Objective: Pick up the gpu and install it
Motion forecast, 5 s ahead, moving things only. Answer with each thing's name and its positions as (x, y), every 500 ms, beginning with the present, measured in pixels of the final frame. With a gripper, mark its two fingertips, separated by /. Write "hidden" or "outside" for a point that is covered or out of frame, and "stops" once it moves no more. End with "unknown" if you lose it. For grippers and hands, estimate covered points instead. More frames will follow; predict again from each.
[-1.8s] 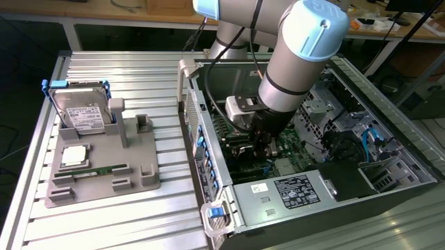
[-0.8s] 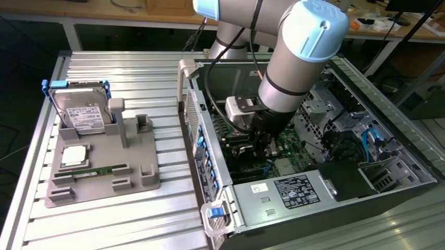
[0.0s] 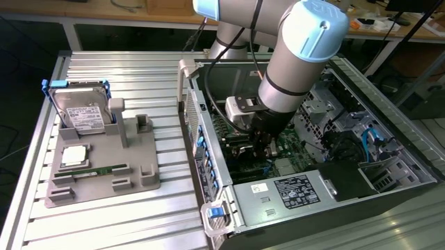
gripper: (250, 148)/(252, 155) (249, 147)/(252, 156) (249, 147)/(252, 156) (249, 147)/(253, 156) (250, 144)/(254, 153) (251, 143)/(254, 152) (251, 142)/(255, 151) (252, 141)/(256, 150) (253, 139)/(256, 148) (253, 137)/(257, 147) (254, 139)/(257, 145)

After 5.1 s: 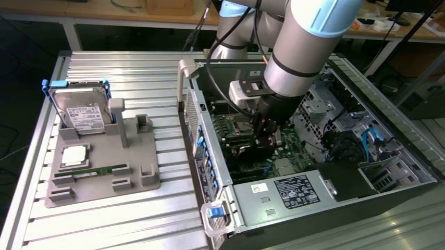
gripper: (255, 140)/(256, 144) (255, 142)/(255, 142) (255, 142)/(255, 142) (255, 142)/(255, 142) (255, 142)/(255, 142) (254, 142)/(254, 142) (246, 143)/(246, 143) (240, 143)/(240, 143) (234, 144)/(234, 144) stops

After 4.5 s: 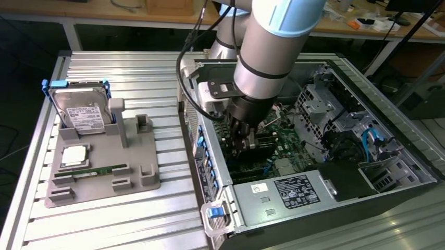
gripper: (233, 144)/(233, 144) (233, 145)/(233, 146) (233, 145)/(233, 146) (233, 146)/(233, 146) (233, 145)/(233, 145) (234, 142)/(234, 142) (235, 142)/(235, 142) (239, 142)/(240, 142) (244, 141)/(244, 141) (247, 140)/(247, 141) (251, 140)/(251, 140)

